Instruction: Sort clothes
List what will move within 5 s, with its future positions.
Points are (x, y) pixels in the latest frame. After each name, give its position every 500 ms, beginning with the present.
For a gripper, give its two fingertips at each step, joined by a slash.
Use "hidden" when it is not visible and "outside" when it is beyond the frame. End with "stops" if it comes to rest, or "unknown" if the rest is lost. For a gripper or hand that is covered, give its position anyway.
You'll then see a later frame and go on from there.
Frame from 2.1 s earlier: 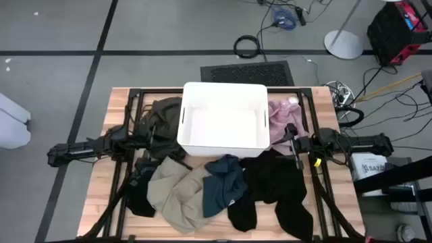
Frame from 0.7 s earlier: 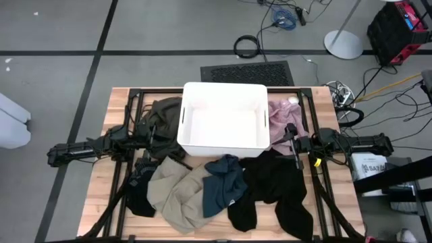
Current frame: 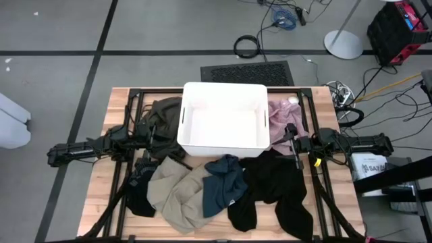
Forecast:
robot's left gripper: (173, 139)/(172, 145) (173, 139)/(172, 145) (173, 139)/(172, 145) (173, 139)/(172, 145) (172, 136)/(172, 142) (165, 126)/(164, 132) (157, 117)/(156, 125) (175, 120)/(175, 128) (176, 140)/(174, 148) (178, 149)/(176, 157) (181, 165)/(179, 173)
robot's right gripper: (274, 156)/(271, 144) (274, 156)/(271, 144) (274, 156)/(271, 144) (274, 156)/(271, 144) (275, 155)/(272, 143) (291, 131)/(289, 119) (283, 126)/(283, 114) (274, 129)/(272, 115) (258, 146)/(253, 133) (245, 159)/(239, 145) (232, 185)/(226, 172)

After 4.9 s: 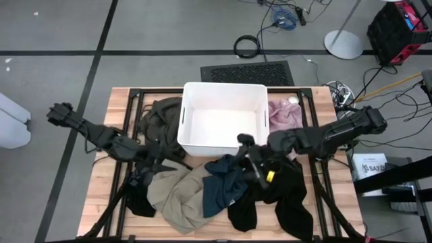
blue garment: (223, 184) (223, 184) (223, 184) (223, 184) (223, 184) (223, 184) (223, 184) (223, 184) (223, 184) (223, 168) (224, 130)
robot's left gripper: (180, 162)/(178, 170) (182, 177)/(180, 185) (184, 180)/(182, 187) (186, 181)/(184, 188) (189, 174)/(188, 182) (192, 171)/(192, 179) (191, 172)/(190, 180) (195, 181)/(194, 188) (198, 179)/(196, 186) (189, 169)/(188, 177) (184, 165)/(183, 173)
robot's right gripper: (233, 180)/(227, 167) (233, 201)/(229, 189) (237, 207)/(235, 195) (235, 203)/(233, 191) (235, 200)/(232, 188) (236, 202)/(232, 190) (235, 200)/(231, 189) (232, 193)/(230, 184) (228, 190)/(228, 190) (226, 176)/(226, 176) (227, 107)/(227, 107)

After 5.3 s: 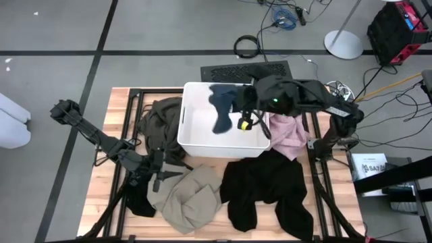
blue garment: (225, 107) (225, 122) (230, 126) (232, 127) stops
robot's left gripper: (184, 166)/(183, 174) (183, 170)/(181, 178) (183, 169)/(182, 176) (183, 168)/(182, 175) (183, 168)/(182, 175) (182, 170)/(181, 178) (170, 185)/(169, 191) (155, 175)/(156, 181) (148, 172)/(149, 179) (147, 168)/(148, 175) (149, 172)/(149, 173)
robot's right gripper: (227, 96)/(227, 96) (229, 102)/(229, 102) (236, 109)/(236, 109) (235, 112)/(235, 111) (237, 120)/(238, 115) (241, 115)/(243, 108) (239, 133)/(239, 124) (239, 137)/(239, 129) (241, 141)/(241, 133) stops

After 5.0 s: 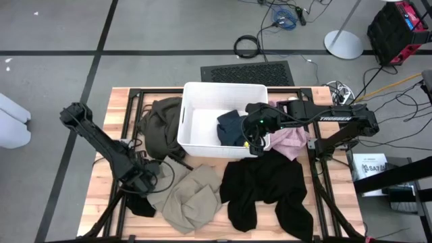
black patterned underwear: (142, 188) (143, 187) (149, 178) (158, 172) (165, 168) (168, 167) (172, 163) (201, 162) (247, 164) (268, 173) (281, 176)
robot's left gripper: (149, 172)/(149, 173) (158, 171)/(158, 171) (167, 168)/(167, 168) (171, 169)/(171, 169) (172, 171)/(172, 171) (175, 173)/(175, 173) (175, 170)/(174, 174) (171, 159)/(170, 170) (170, 157)/(168, 168) stops
robot's right gripper: (239, 141)/(238, 132) (238, 141)/(238, 133) (232, 147)/(231, 139) (212, 165)/(210, 156) (186, 169)/(184, 157) (176, 171)/(173, 161) (177, 162)/(176, 162) (201, 147)/(201, 147) (239, 154)/(239, 154) (262, 167)/(262, 167) (279, 174)/(279, 174)

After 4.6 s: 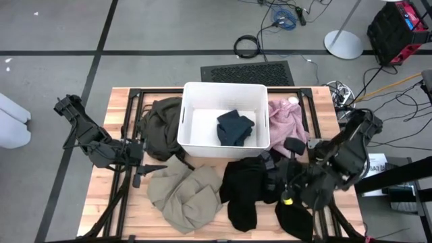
black patterned underwear: (271, 175) (283, 177) (285, 178) (285, 179) (281, 179) (278, 178) (275, 178) stops
robot's left gripper: (170, 155)/(168, 167) (170, 154)/(169, 165) (170, 151)/(169, 162) (170, 151)/(169, 162) (170, 151)/(169, 162) (171, 155)/(171, 166) (176, 163)/(178, 173) (169, 159)/(172, 167) (170, 156)/(174, 163) (174, 159)/(177, 167) (178, 164)/(178, 165)
robot's right gripper: (265, 169)/(265, 169) (281, 175)/(281, 175) (310, 183)/(310, 183) (295, 182)/(295, 182) (270, 184)/(270, 183) (270, 190)/(272, 183) (262, 192)/(261, 181) (260, 193)/(257, 182) (260, 192)/(258, 181) (261, 192)/(259, 180) (258, 188)/(257, 177)

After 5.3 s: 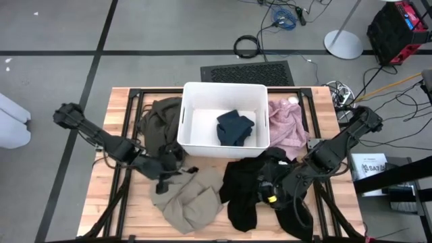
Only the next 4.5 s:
beige shorts: (187, 196) (193, 201) (199, 205) (199, 205) (198, 204) (198, 204) (200, 200) (205, 189) (215, 158) (209, 140)
robot's left gripper: (182, 172)/(182, 173) (175, 181)/(174, 182) (174, 180)/(173, 181) (175, 178)/(175, 179) (176, 176)/(176, 177) (176, 176)/(176, 177) (177, 178)/(177, 179) (182, 168)/(182, 169) (171, 139)/(172, 140) (145, 108)/(146, 109)
robot's right gripper: (254, 187)/(254, 176) (231, 193)/(230, 182) (236, 197)/(235, 187) (243, 193)/(248, 187) (240, 203)/(245, 198) (234, 200)/(239, 196) (235, 195)/(235, 195) (235, 169)/(235, 169) (260, 137)/(260, 137) (257, 107)/(257, 107)

